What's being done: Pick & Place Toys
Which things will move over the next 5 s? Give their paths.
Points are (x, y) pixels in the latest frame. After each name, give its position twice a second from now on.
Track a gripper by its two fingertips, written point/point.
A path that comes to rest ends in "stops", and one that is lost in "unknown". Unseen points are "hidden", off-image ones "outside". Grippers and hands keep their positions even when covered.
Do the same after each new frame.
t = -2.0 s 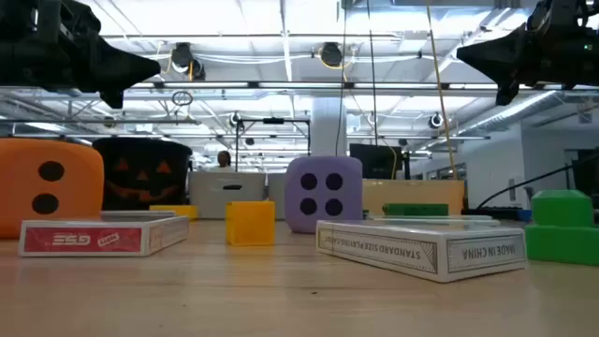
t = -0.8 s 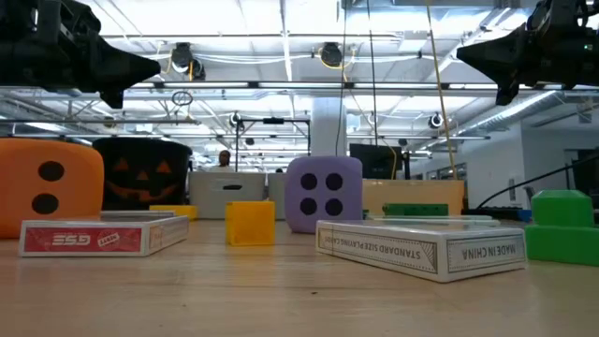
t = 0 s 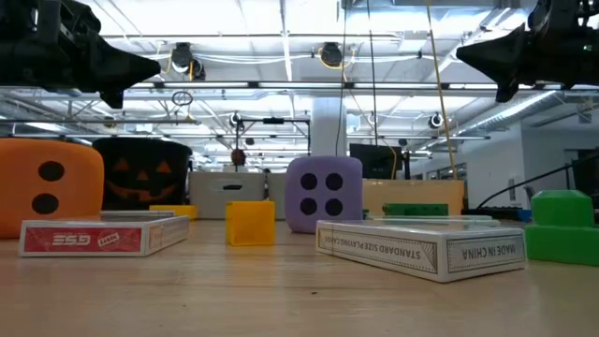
robot's left gripper: (163, 69)/(161, 66) (163, 68)/(161, 65) (163, 45)/(161, 41) outside outside outside outside outside (204, 3)/outside (228, 12)/outside (259, 29)/(269, 3)
robot's right gripper: (456, 52)/(456, 52) (433, 39)/(433, 39) (400, 18)/(400, 18) (386, 6)/(386, 6) outside outside outside outside/(385, 7) outside/(380, 13) (384, 35)/(385, 46) (453, 115)/(449, 115)

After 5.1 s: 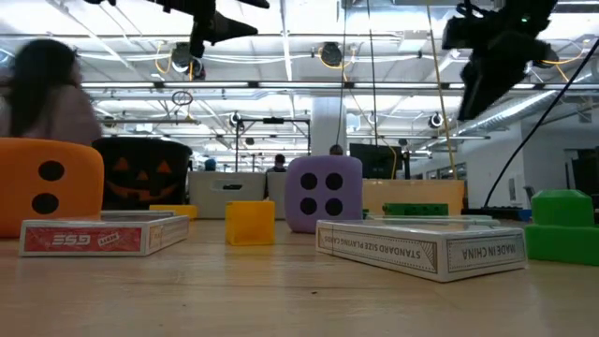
blue toy block: (533, 215) (533, 215) (533, 215) (533, 215) (533, 215) (533, 215) (533, 215) (513, 205) (470, 175) (437, 132) (395, 96)
gray plastic bin: (227, 196) (227, 196) (227, 196) (227, 196) (227, 196) (227, 196) (227, 196) (226, 196) (222, 195) (212, 195) (212, 195)
gray plastic bin: (305, 197) (305, 197) (305, 197) (305, 197) (305, 197) (305, 197) (305, 197) (304, 197) (299, 196) (290, 196) (290, 196)
peach plastic bin: (408, 199) (408, 199) (408, 199) (408, 199) (408, 199) (408, 199) (408, 199) (406, 199) (400, 198) (391, 198) (391, 198)
robot's left gripper: (260, 31)/(270, 5) (265, 39)/(273, 14) (267, 40)/(272, 15) (266, 42)/(269, 17) (265, 44)/(269, 19) (265, 44)/(269, 19) (262, 49)/(268, 27) (259, 48)/(267, 29) (265, 37)/(270, 14) (266, 44)/(271, 20) (283, 61)/(289, 34)
robot's right gripper: (472, 121)/(465, 123) (488, 141)/(506, 142) (469, 140)/(491, 146) (534, 180)/(566, 176) (528, 192)/(557, 187) (546, 222)/(580, 219) (547, 226)/(565, 225) (505, 218)/(517, 220) (447, 175)/(456, 179) (424, 134)/(432, 140) (378, 87)/(381, 95)

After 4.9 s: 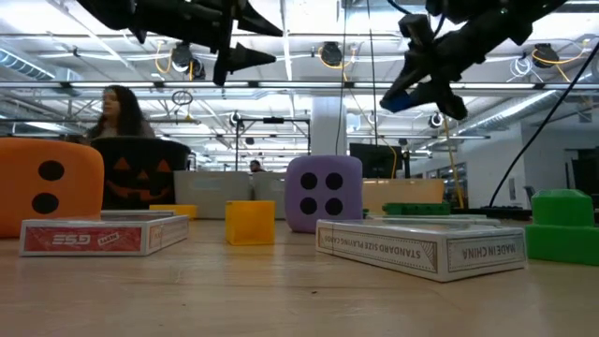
blue toy block: (397, 101) (386, 76) (374, 51) (368, 35) (366, 29) (368, 33) (369, 33) (370, 33) (372, 33) (375, 35) (372, 40)
robot's left gripper: (279, 59)/(285, 34) (320, 47)/(323, 18) (347, 30)/outside (354, 41)/(356, 5) (355, 46)/(358, 12) (357, 34)/(358, 18) (358, 28)/(359, 18) (358, 25)/(359, 15) (357, 20)/(357, 17) (356, 27)/(356, 21) (352, 30)/(352, 11)
robot's right gripper: (384, 98)/(389, 106) (369, 65)/(370, 75) (360, 38)/(359, 49) (361, 33)/(360, 43) (359, 27)/(357, 38) (359, 28)/(357, 39) (359, 27)/(357, 39) (359, 20)/(356, 44) (359, 20)/(356, 48) (358, 31)/(357, 41) (358, 39)/(357, 49)

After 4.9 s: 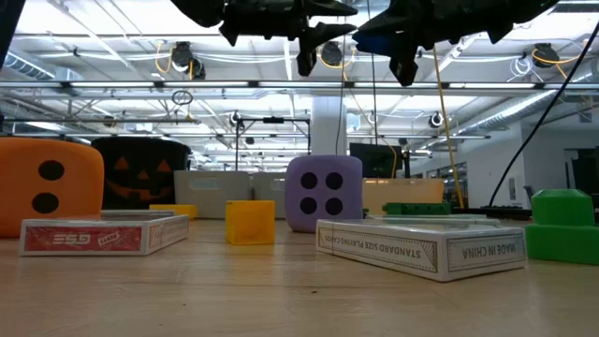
blue toy block: (373, 42) (371, 32) (370, 22) (370, 32) (376, 93) (379, 152) hidden hidden hidden hidden hidden
robot's left gripper: (354, 26)/(354, 11) (346, 34)/(346, 7) (352, 26)/(354, 3) (354, 19)/(361, 2) (335, 36)/(341, 16) (330, 35)/(335, 15) (327, 26)/(328, 3) outside (301, 1)/outside stops
robot's right gripper: (358, 35)/(357, 46) (355, 44)/(355, 53) (353, 20)/(353, 29) (355, 13)/(354, 23) (366, 102)/(369, 109) (362, 156)/(366, 160) (353, 171)/(355, 173) (360, 196)/(362, 198) (351, 198)/(353, 199) stops

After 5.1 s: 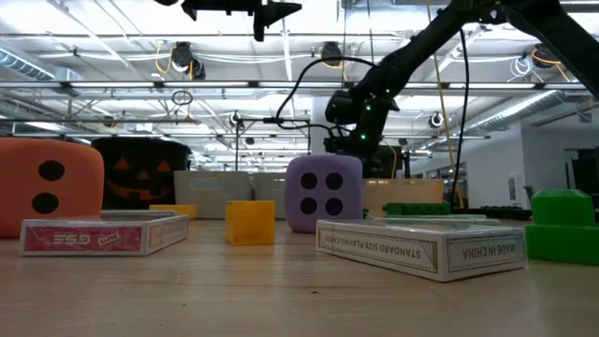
robot's left gripper: (301, 5)/outside (301, 10)/outside (289, 43)/(292, 24) (300, 65)/(305, 46) (276, 56)/(283, 37) (266, 59)/(270, 41) (218, 86)/(219, 65) (96, 123)/(103, 112) (56, 122)/(62, 117) (31, 130)/(25, 127) (18, 147)/(12, 144)
robot's right gripper: (347, 199)/(354, 197) (338, 164)/(346, 165) (341, 74)/(348, 82) (369, 68)/(373, 80) (367, 59)/(370, 73) (367, 59)/(370, 73) (367, 59)/(370, 73) (367, 67)/(371, 80) (367, 67)/(371, 80) (367, 68)/(371, 80) (368, 72)/(372, 84)

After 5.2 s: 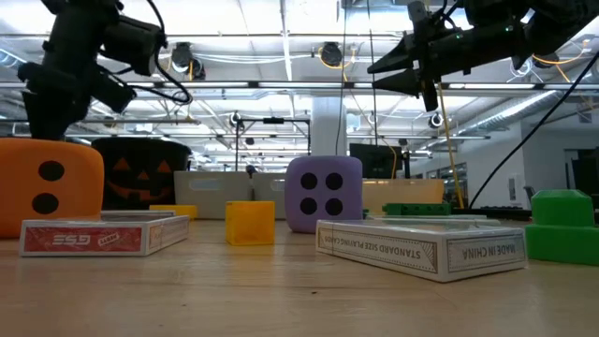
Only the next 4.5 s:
robot's left gripper: (33, 151)/(29, 150) (29, 155)/(25, 154) (30, 157)/(27, 158) (30, 157)/(26, 158) (17, 144)/(26, 140) (12, 145)/(16, 140) (18, 158)/(12, 159) (23, 170)/(11, 175) (30, 183)/(21, 191) (19, 200)/(17, 207)

